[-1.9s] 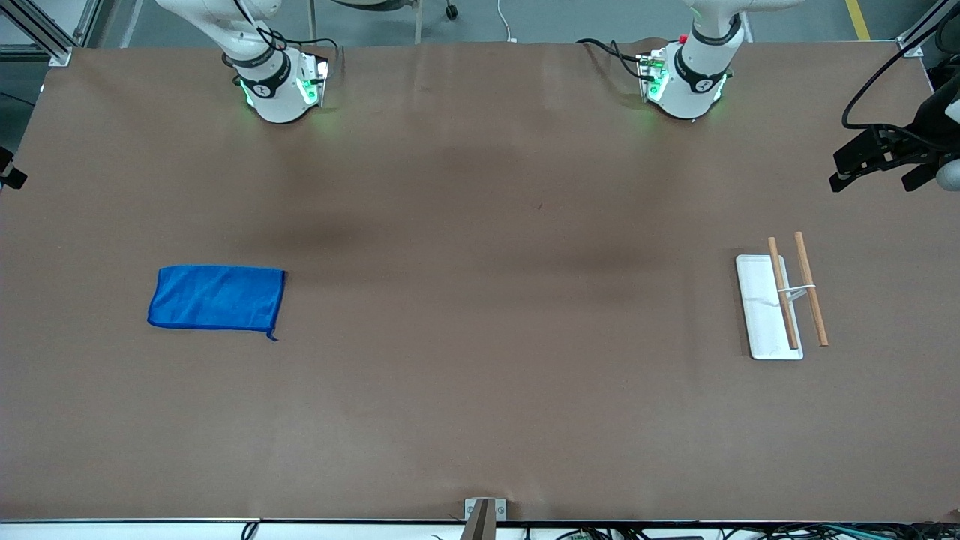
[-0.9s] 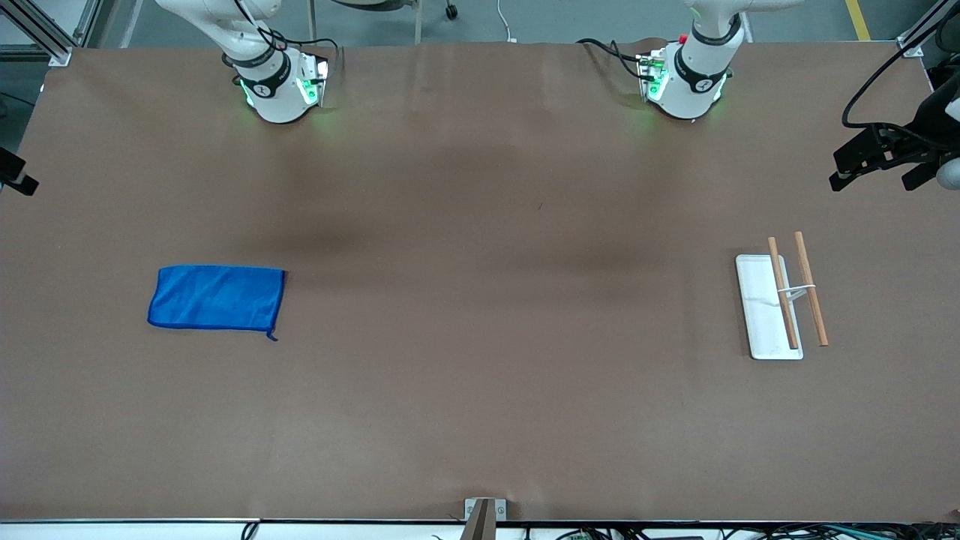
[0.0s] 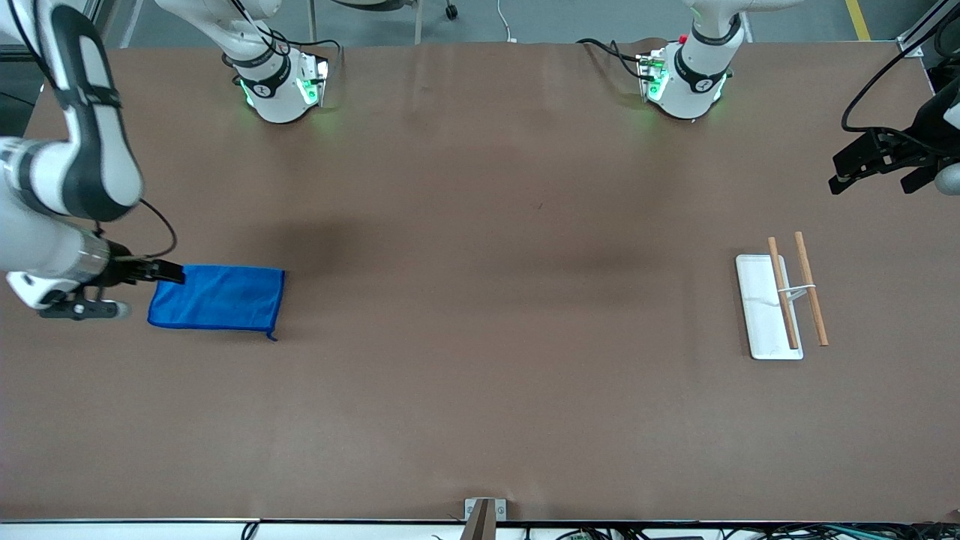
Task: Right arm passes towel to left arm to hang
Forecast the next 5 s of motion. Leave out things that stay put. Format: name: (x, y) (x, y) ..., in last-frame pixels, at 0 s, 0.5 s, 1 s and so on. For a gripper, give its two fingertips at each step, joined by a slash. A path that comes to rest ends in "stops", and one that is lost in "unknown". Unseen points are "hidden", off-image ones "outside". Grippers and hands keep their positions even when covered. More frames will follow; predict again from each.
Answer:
blue towel: (216, 299) (217, 299) (217, 299) (217, 299) (213, 299) (224, 293) (277, 269) (375, 244) (479, 204) (533, 177) (555, 166)
robot's left gripper: (833, 191)/(898, 191) (833, 192)/(898, 191) (833, 192)/(899, 191) (834, 193)/(899, 192) (825, 193)/(890, 193) (820, 193)/(885, 194) (817, 197)/(881, 197) (776, 189)/(830, 198) (700, 166)/(735, 183) (632, 157)/(652, 178) (614, 150)/(619, 169)
robot's right gripper: (132, 277)/(177, 277) (177, 289)/(217, 287) (182, 295)/(220, 292) (192, 298)/(218, 295) (200, 293)/(202, 293) (186, 288)/(189, 288) (255, 263)/(256, 263) (376, 235)/(378, 234) (480, 199)/(481, 198) (539, 163)/(540, 163) (572, 153)/(572, 153)

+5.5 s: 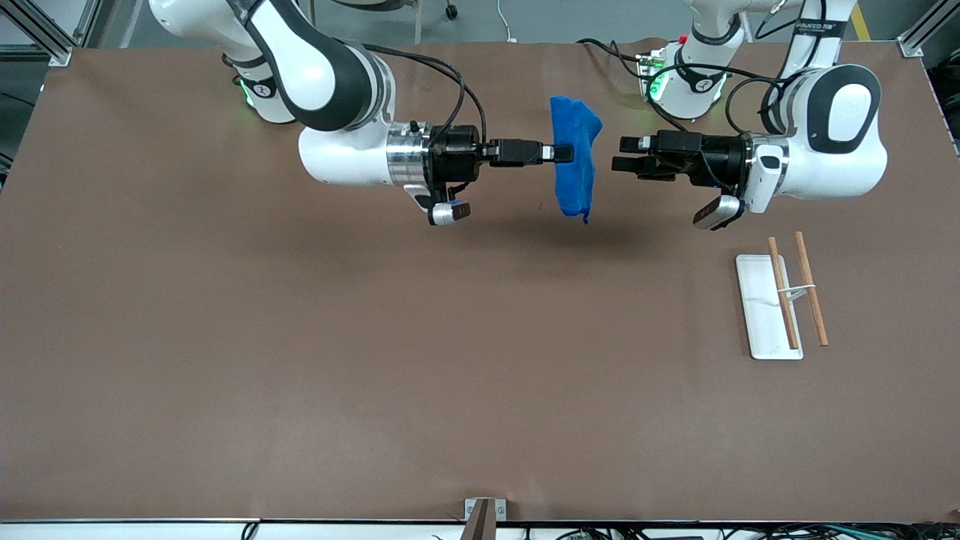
blue towel: (574, 156) (574, 156) (574, 156) (577, 156) (561, 188) (620, 209) (694, 240) (764, 273) (821, 301) (805, 306) (787, 309)
robot's left gripper: (621, 147)/(613, 164) (593, 154)/(586, 168) (593, 161)/(583, 173) (587, 168)/(587, 169) (594, 171)/(594, 172) (625, 182)/(625, 183) (749, 227)/(750, 227) (854, 276)/(855, 276) (881, 281)/(882, 281) (882, 280)/(895, 285) (894, 286)/(933, 297)
robot's right gripper: (574, 152)/(574, 152) (575, 152)/(575, 152) (575, 152)/(575, 152) (575, 152)/(575, 152) (551, 181)/(557, 176) (439, 253)/(467, 246) (307, 296)/(348, 299) (110, 295)/(158, 308) (8, 225)/(62, 239) outside/(40, 188) outside/(31, 192)

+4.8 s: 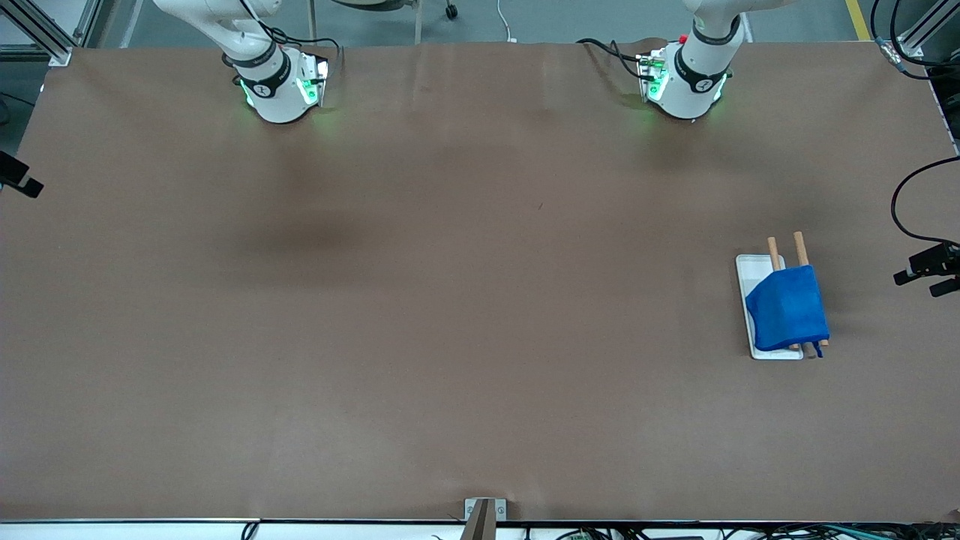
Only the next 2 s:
robot's left gripper: (896, 284)/(928, 294) (883, 290)/(933, 296) (854, 250)/(918, 253) (866, 190)/(937, 196) (861, 175)/(930, 178)

